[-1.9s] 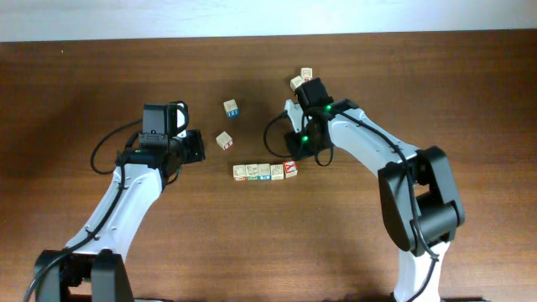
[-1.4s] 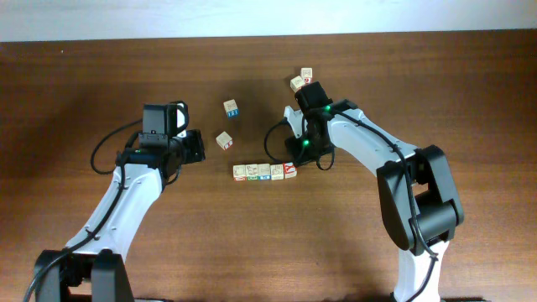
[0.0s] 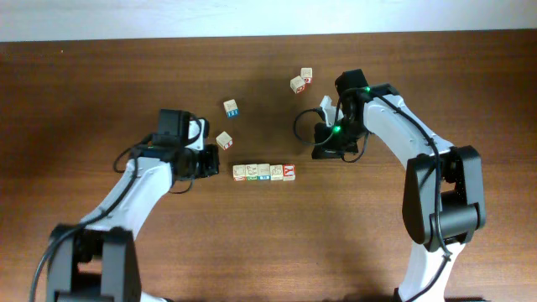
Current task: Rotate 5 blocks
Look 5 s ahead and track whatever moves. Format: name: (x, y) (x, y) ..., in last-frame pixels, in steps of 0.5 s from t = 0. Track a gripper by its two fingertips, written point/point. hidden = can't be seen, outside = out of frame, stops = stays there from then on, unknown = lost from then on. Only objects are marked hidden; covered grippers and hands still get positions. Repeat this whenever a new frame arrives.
robot's left gripper: (215, 163)/(215, 163) (221, 168)/(221, 168) (228, 168)/(228, 168) (232, 170)/(232, 170) (234, 170)/(234, 170) (234, 169)/(234, 169) (234, 169)/(234, 169) (234, 168)/(234, 168) (234, 168)/(234, 168) (232, 169)/(232, 169) (228, 168)/(228, 168)
robot's right gripper: (313, 156)/(313, 156) (304, 161)/(304, 161) (304, 166)/(305, 166) (304, 165)/(305, 165) (303, 168)/(303, 168) (303, 168)/(304, 168) (300, 170)/(300, 170) (299, 172)/(299, 172) (299, 173)/(299, 173) (296, 173)/(297, 173) (292, 166)/(292, 166)

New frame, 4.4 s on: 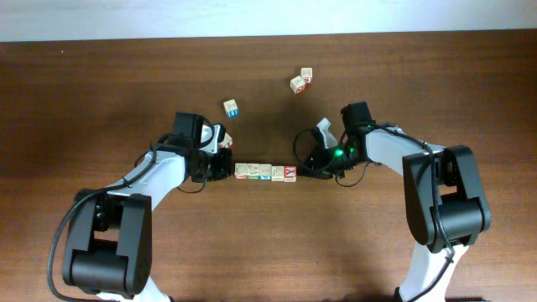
wooden block with red side: (241, 171) (236, 169) (233, 169) (230, 169) (229, 169) (229, 169) (230, 169) (236, 169) stops
wooden block with green side: (253, 171) (248, 169) (245, 167) (240, 166) (237, 166) (234, 165) (233, 166) (237, 166) stops
wooden block with blue side: (265, 172) (259, 169) (256, 166) (250, 164) (247, 163) (240, 162) stops
pale wooden picture block: (278, 173) (272, 169) (268, 165) (261, 162) (257, 161) (247, 159) (242, 159) stops
wooden block with red letter: (290, 174) (284, 169) (280, 163) (274, 159) (268, 158) (254, 155) (247, 156) (242, 155) (241, 155) stops
robot's left gripper: (233, 168)/(233, 168) (228, 168)/(228, 168) (227, 168)/(227, 168) (223, 168)/(223, 168) (222, 168)/(222, 168) (220, 169)/(220, 169) (221, 169)/(221, 169) (227, 169)/(227, 169) (229, 172)/(229, 172) stops
robot's right gripper: (298, 173)/(298, 173) (292, 167)/(292, 167) (287, 161)/(287, 161) (279, 156)/(279, 156) (275, 155)/(275, 155) (260, 152)/(260, 152) (250, 153)/(250, 153) (245, 153)/(245, 153) (244, 151)/(244, 151) (240, 150)/(240, 150) (239, 150)/(239, 150)

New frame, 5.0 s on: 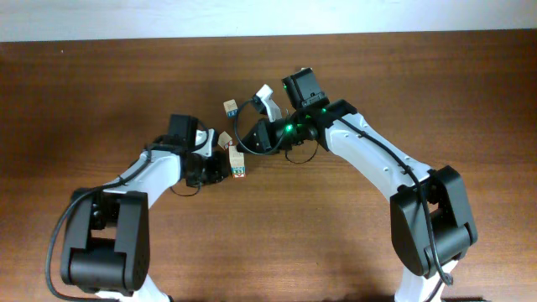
robot's left gripper: (227, 174)/(227, 174) (214, 170)/(214, 170) (214, 170)/(214, 170) (214, 170)/(214, 170) (213, 173)/(213, 173) (160, 138)/(178, 135) (136, 141)/(184, 135) stops
robot's right gripper: (239, 150)/(239, 150) (240, 149)/(240, 150) (238, 150)/(238, 150) (236, 147)/(236, 147) (238, 142)/(238, 142) (319, 120)/(337, 114) (383, 166)/(439, 151) (417, 180)/(481, 169) (395, 170)/(450, 161) (373, 185)/(418, 177) (372, 187)/(416, 179)

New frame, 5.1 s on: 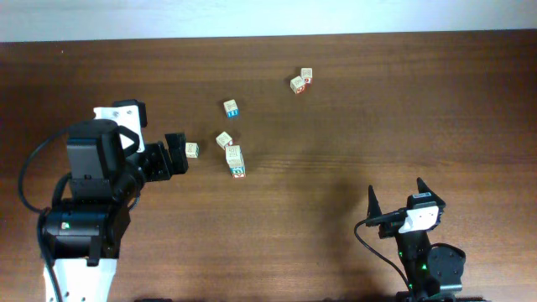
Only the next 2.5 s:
robot's left gripper: (136, 141)/(184, 136) (133, 142)/(181, 136) (115, 160)/(166, 159) (120, 190)/(168, 189) stops

